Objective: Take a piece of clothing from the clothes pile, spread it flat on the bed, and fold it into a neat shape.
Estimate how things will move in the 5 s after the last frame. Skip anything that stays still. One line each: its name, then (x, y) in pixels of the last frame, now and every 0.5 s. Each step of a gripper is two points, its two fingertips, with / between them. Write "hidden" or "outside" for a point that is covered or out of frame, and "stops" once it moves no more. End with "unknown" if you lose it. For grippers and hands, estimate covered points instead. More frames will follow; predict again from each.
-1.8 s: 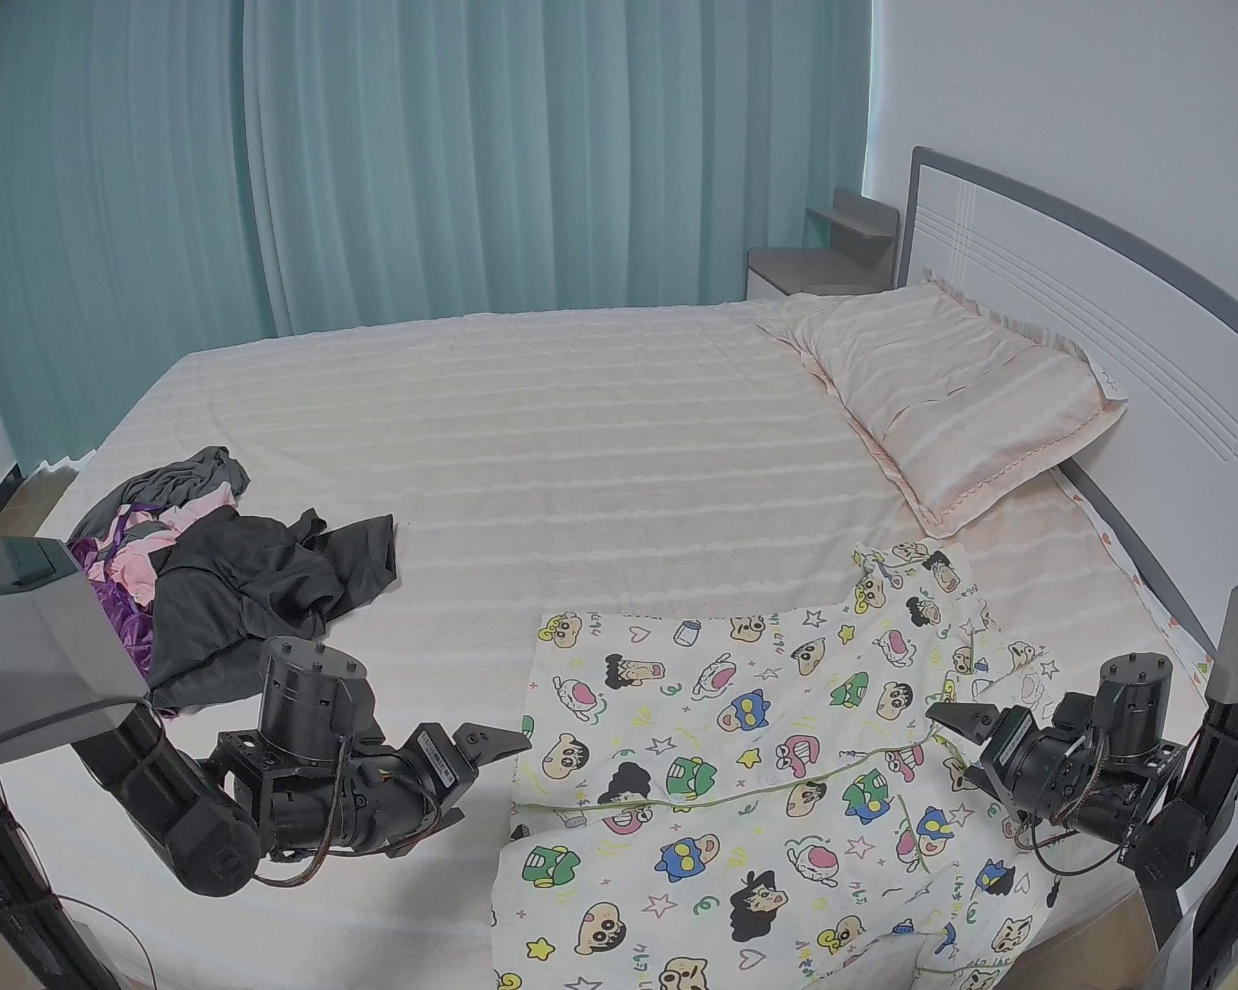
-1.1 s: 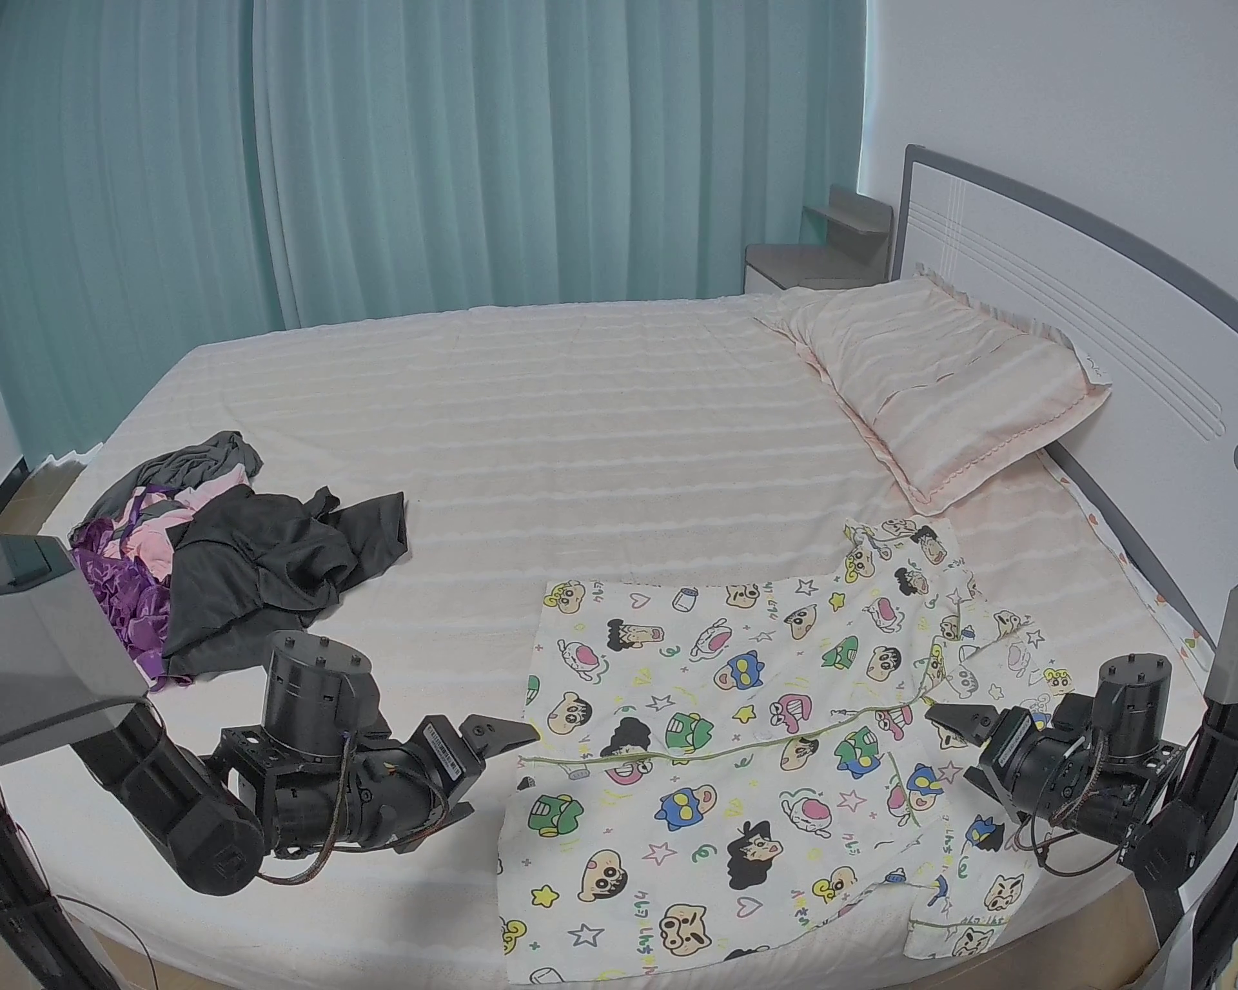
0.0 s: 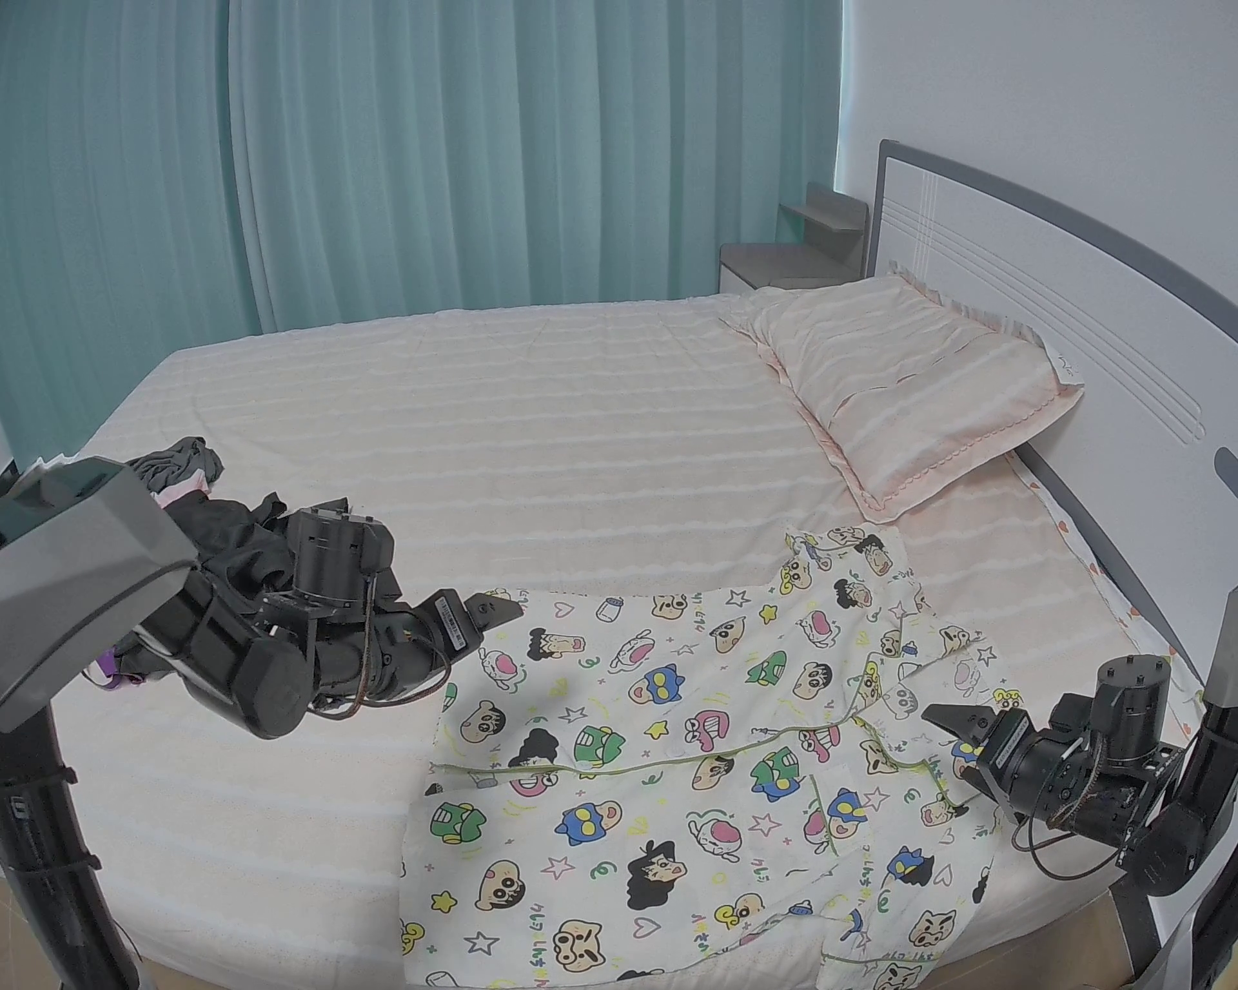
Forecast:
robot's left gripper: (443, 658)/(514, 610) (427, 635)/(497, 601) (439, 642)/(507, 609) (462, 632)/(493, 617) (463, 612)/(467, 611) (447, 594)/(450, 592) (414, 613)/(466, 584) (383, 645)/(446, 601) (408, 733)/(469, 678) (439, 737)/(500, 681) (442, 753)/(508, 703)

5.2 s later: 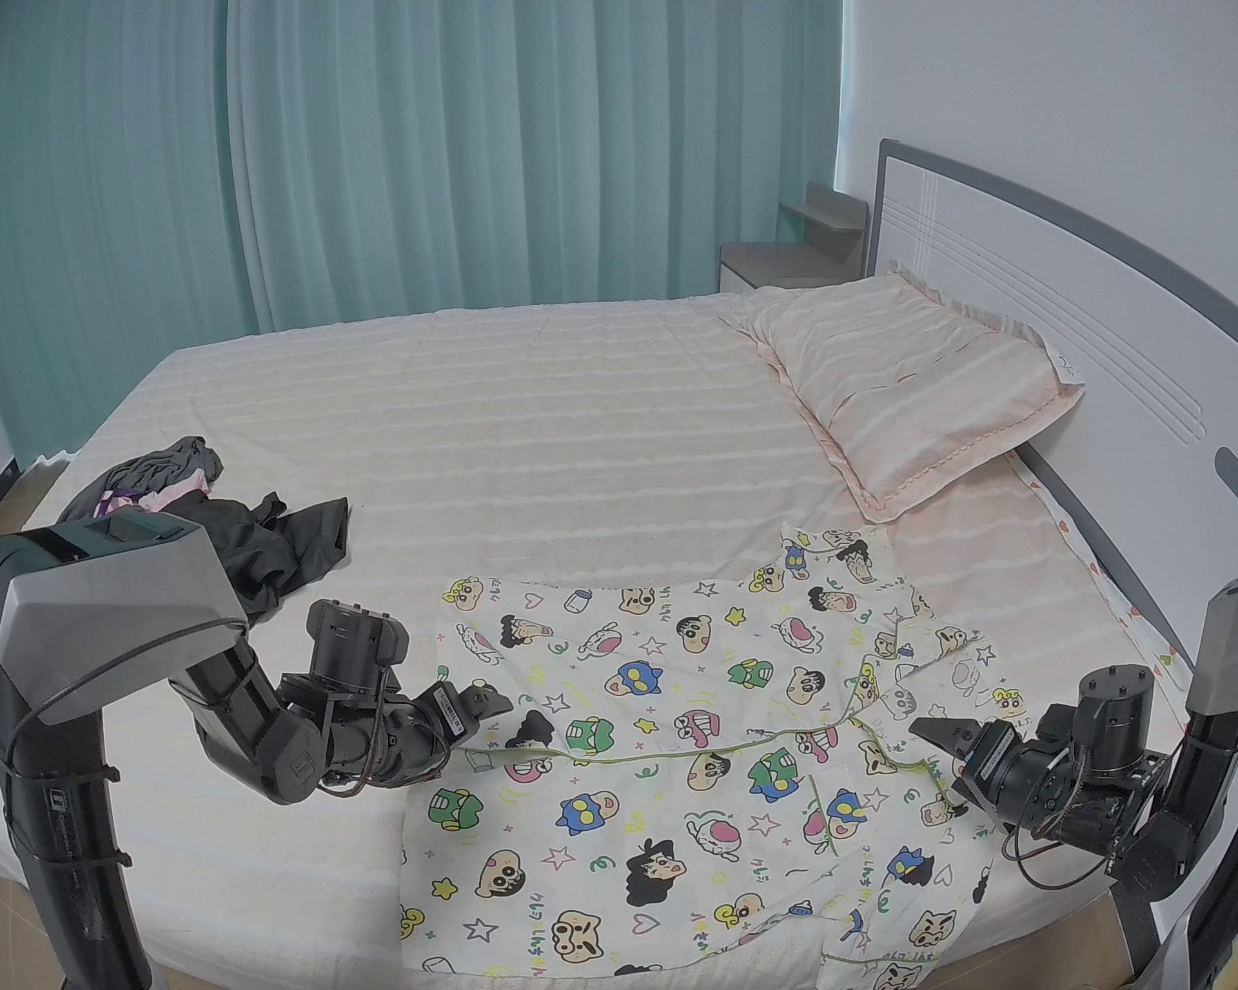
cartoon print pajama shirt: (683, 768) (683, 768) (683, 768) (681, 770) (681, 770) (681, 770) (689, 742) (697, 715) (700, 700) stops
robot's left gripper: (439, 754)/(507, 707) (433, 747)/(501, 701) (445, 732)/(449, 730) (428, 758)/(431, 756) (420, 763)/(437, 753) (371, 770)/(441, 720) (365, 832)/(430, 771) (383, 904)/(461, 859) (402, 897)/(482, 857) (419, 888)/(501, 854) (444, 853)/(448, 851)

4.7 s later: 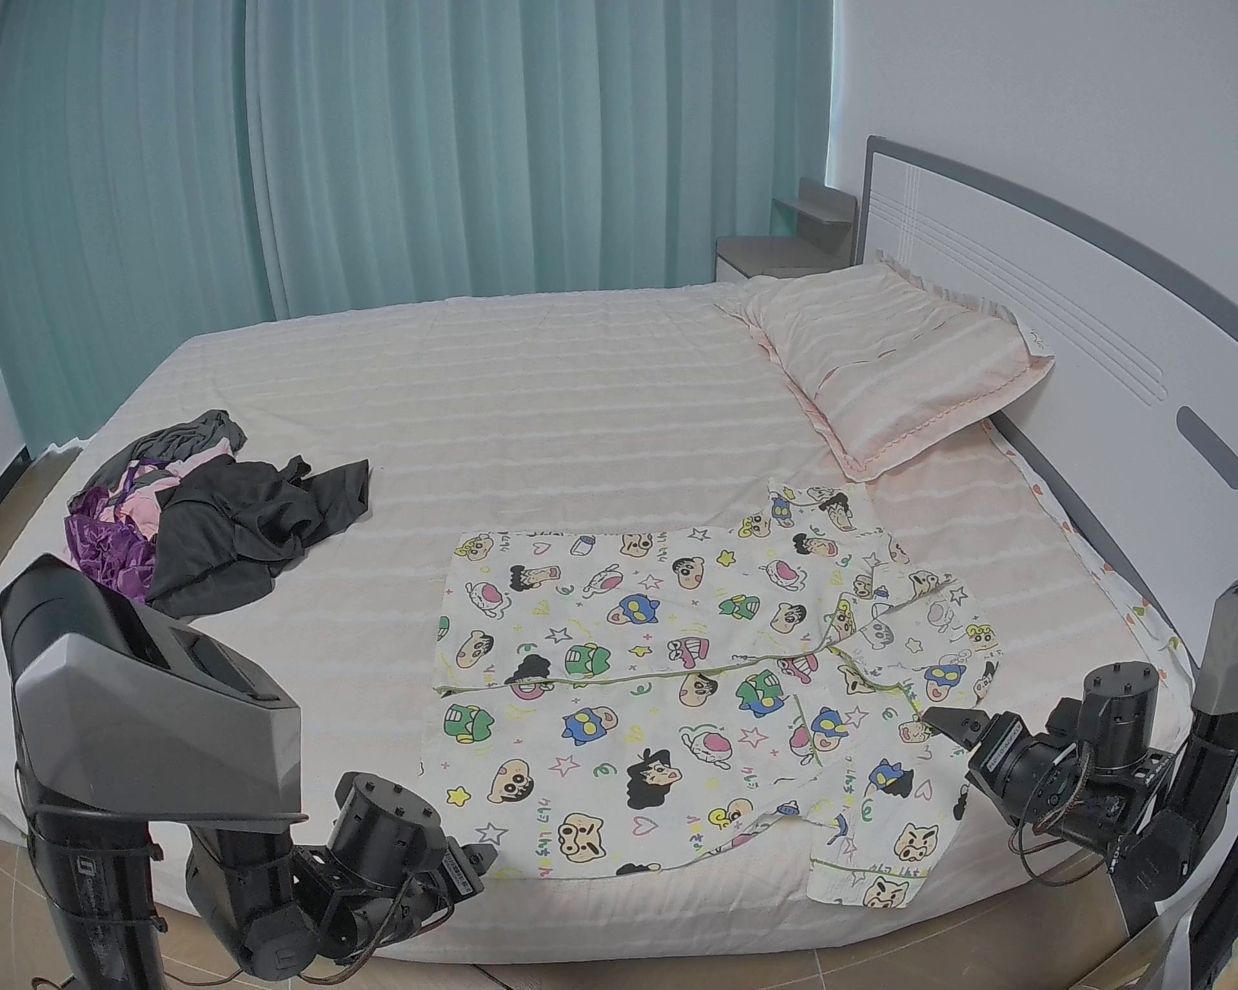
cartoon print pajama shirt: (700, 698) (706, 690) (713, 683) (718, 676) (717, 672) (716, 659) stops
robot's left gripper: (422, 880)/(491, 850) (436, 827)/(439, 825) (417, 760)/(420, 757) (404, 726)/(406, 723) (400, 725)/(402, 722) (397, 727)/(400, 724) (400, 736)/(402, 733) (406, 742)/(409, 739) stops
robot's right gripper: (929, 715)/(970, 772) (934, 717)/(976, 772) (932, 746)/(980, 793) (914, 778)/(966, 818) (910, 768)/(940, 781) (940, 721)/(942, 722) (926, 686)/(952, 697) (987, 684)/(1030, 715) (939, 762)/(984, 771) (911, 796)/(957, 792) (889, 804)/(935, 797)

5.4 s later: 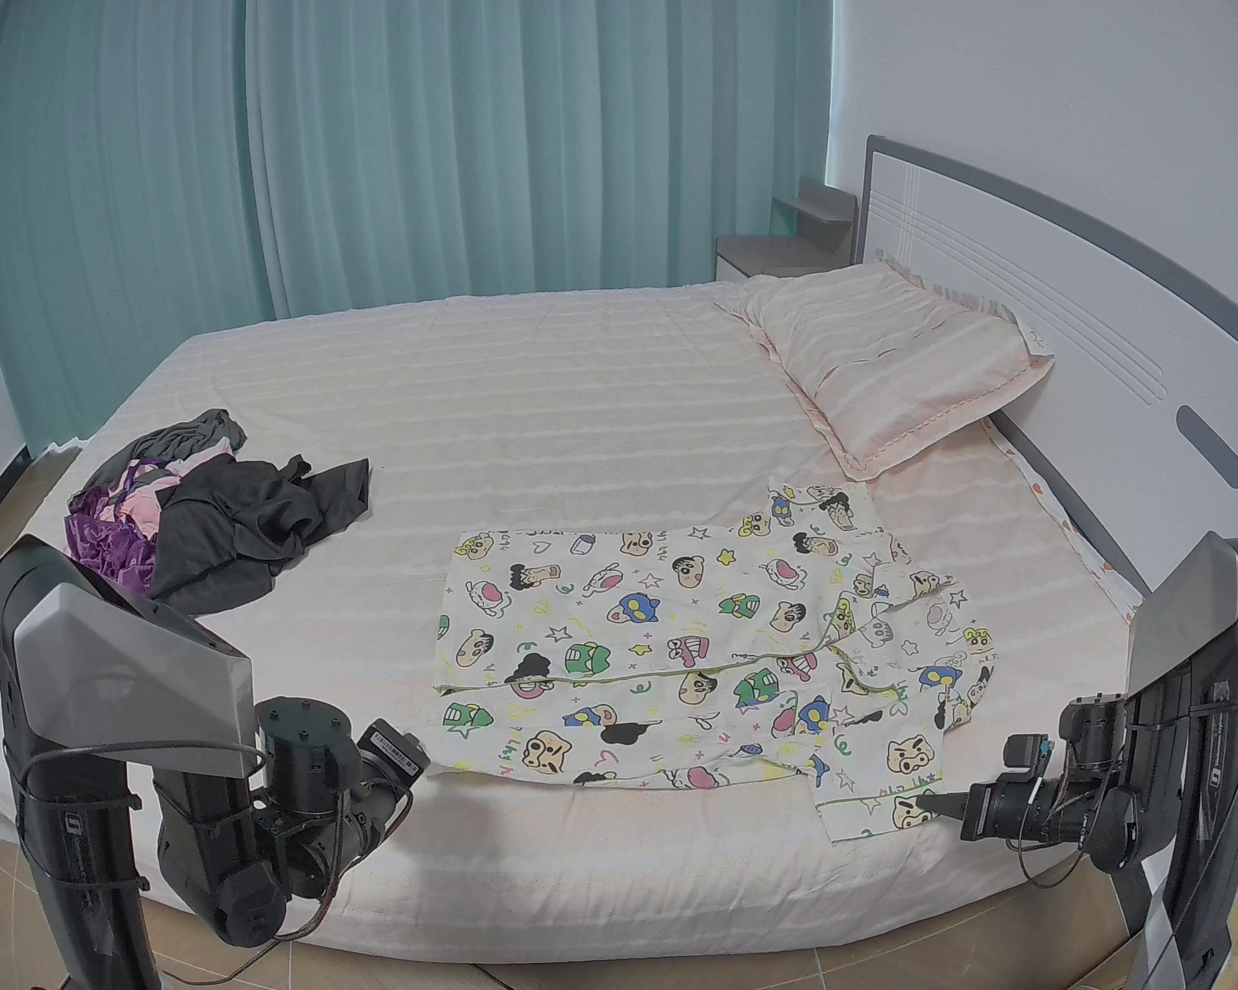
cartoon print pajama shirt: (714, 657) (712, 665) (714, 677) (709, 693) (703, 707) (697, 725) (693, 742) (696, 725) (697, 711) (697, 700) (698, 690)
robot's left gripper: (409, 742)/(412, 739) (412, 760)/(414, 757) (408, 768)/(412, 766) (421, 819)/(425, 818) (416, 884)/(420, 883) (399, 897)/(404, 897) (392, 935)/(397, 936) (401, 866)/(405, 865) (424, 826)/(428, 823) (418, 811)/(421, 808) (413, 766)/(415, 763)
robot's right gripper: (920, 801)/(922, 800) (930, 811)/(931, 811) (954, 843)/(957, 842) (993, 865)/(995, 864) (1002, 875)/(1004, 874) (1011, 893)/(1013, 892) (1011, 910)/(1013, 909) (1017, 847)/(1019, 847) (1016, 778)/(1018, 778) (1009, 733)/(1010, 734) (1003, 720)/(1004, 721)

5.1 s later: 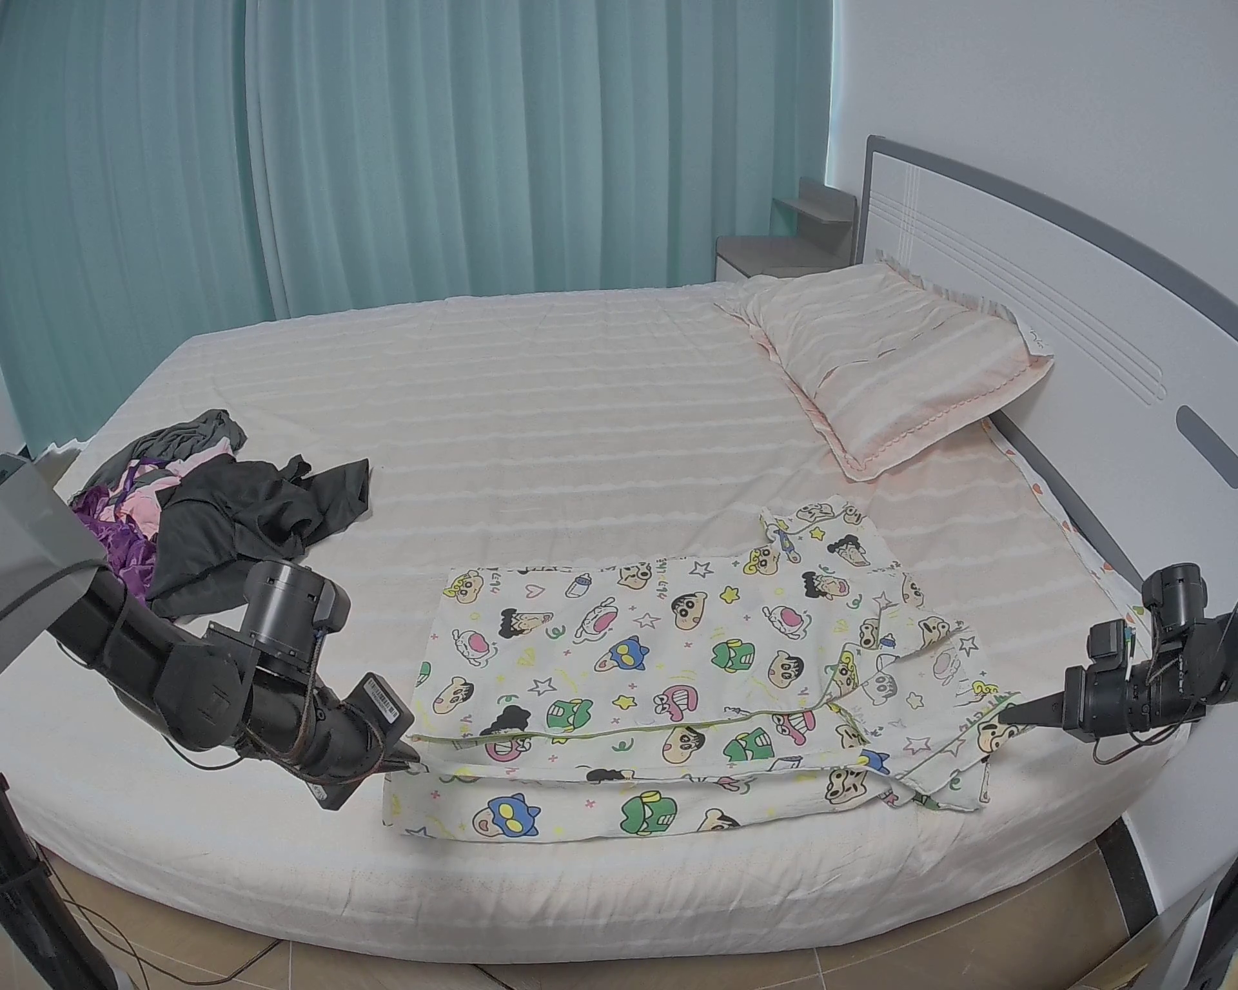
robot's left gripper: (413, 761)/(415, 758) (424, 738)/(427, 735) (434, 723)/(436, 720) (433, 719)/(436, 716) (437, 713)/(439, 710) (417, 737)/(464, 681) (368, 720)/(418, 639) (339, 749)/(374, 646) (342, 767)/(370, 663) (349, 785)/(378, 685) (350, 790)/(379, 690)
robot's right gripper: (1001, 718)/(1003, 718) (997, 690)/(998, 690) (982, 673)/(984, 673) (968, 662)/(969, 663) (963, 662)/(965, 663) (950, 660)/(969, 672) (988, 620)/(1024, 674) (981, 605)/(1010, 682) (933, 648)/(966, 718) (921, 646)/(953, 712) (906, 649)/(941, 712)

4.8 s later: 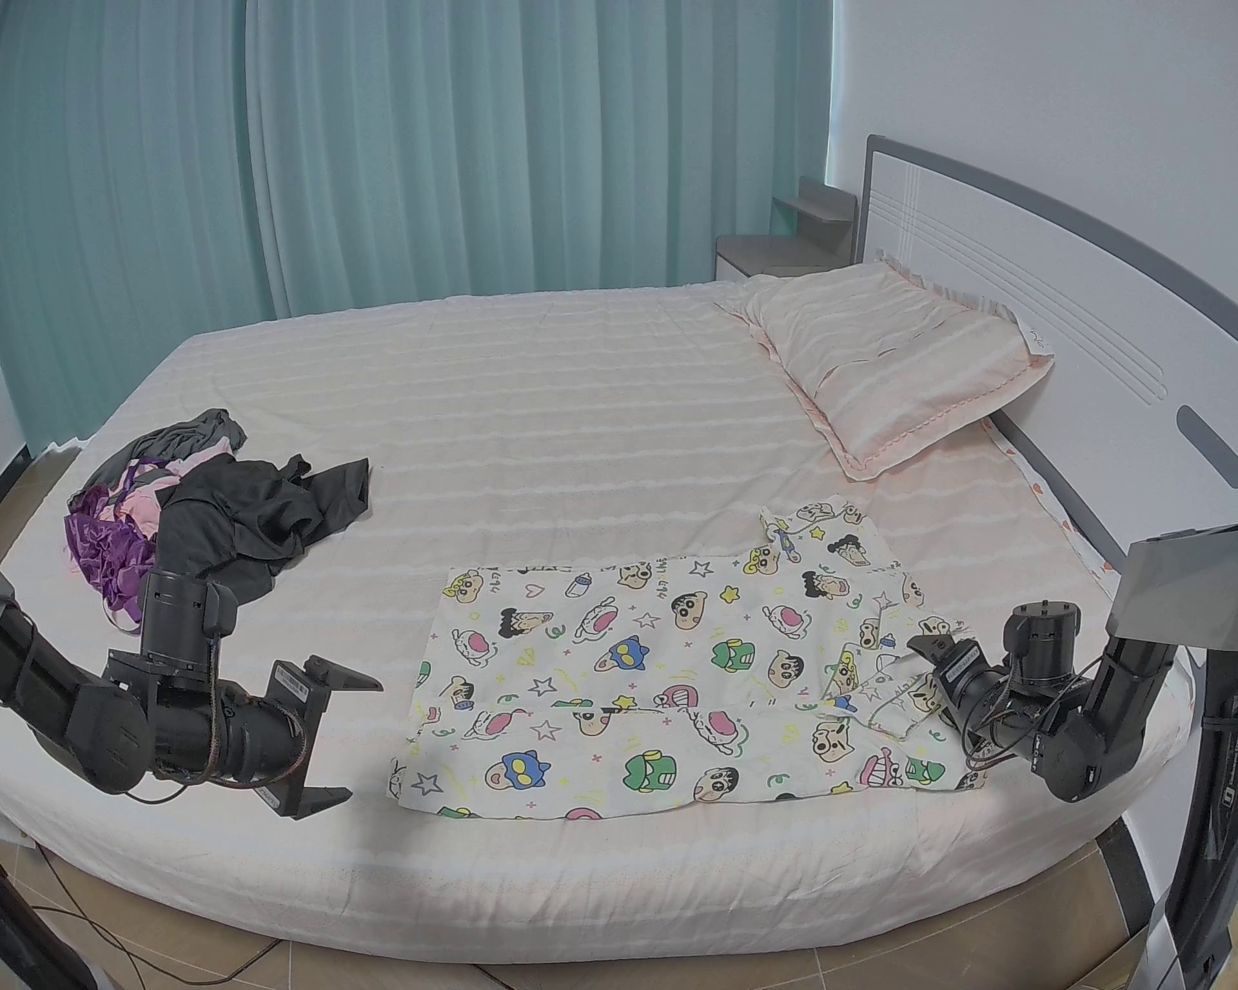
robot's left gripper: (350, 789)/(379, 689) (353, 787)/(381, 688) (353, 788)/(380, 689) (353, 788)/(381, 689) (353, 788)/(381, 688) (357, 792)/(385, 693) (360, 797)/(389, 698) (366, 806)/(397, 708) (367, 814)/(399, 717) stops
robot's right gripper: (913, 644)/(946, 708) (921, 671)/(935, 697) (942, 683)/(943, 685) (946, 680)/(947, 683) (947, 664)/(948, 667) (948, 668)/(950, 671) (951, 677)/(957, 686) (920, 633)/(955, 701) (930, 659)/(963, 724) (923, 667)/(957, 731) (930, 675)/(949, 715)

